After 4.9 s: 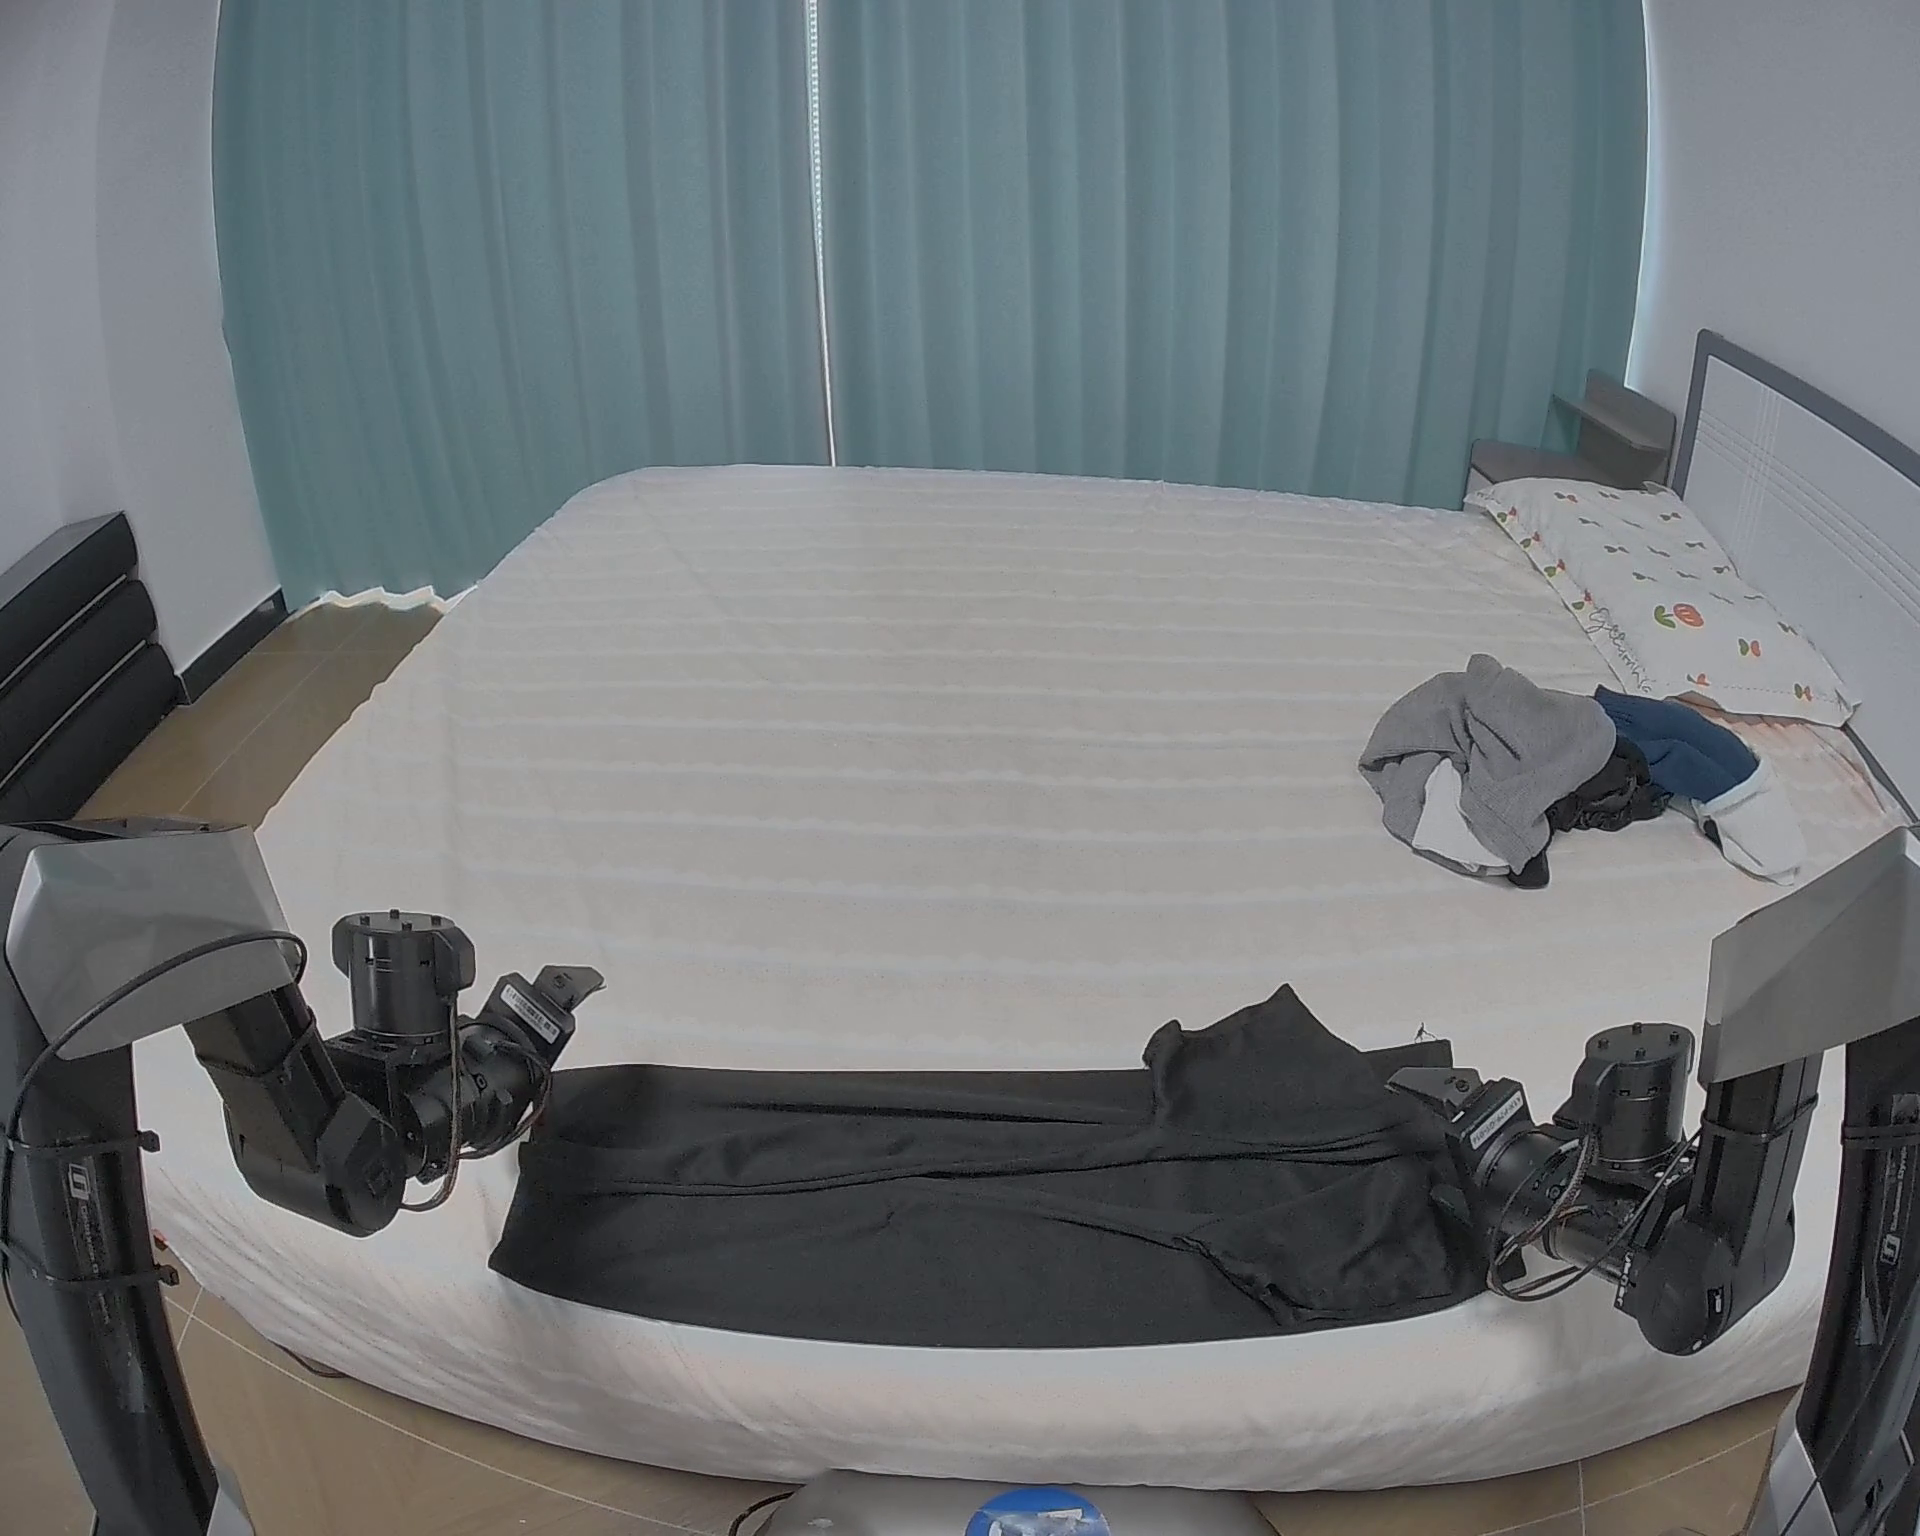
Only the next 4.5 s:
robot's left gripper: (532, 1085)/(595, 983) (511, 1079)/(563, 973) (525, 1092)/(609, 1016) (577, 1078)/(600, 1060) (555, 1002)/(559, 996) (534, 996)/(538, 991) (505, 1083)/(561, 1009) (529, 1196)/(610, 1096) (549, 1202)/(634, 1109) (572, 1154)/(593, 1131)

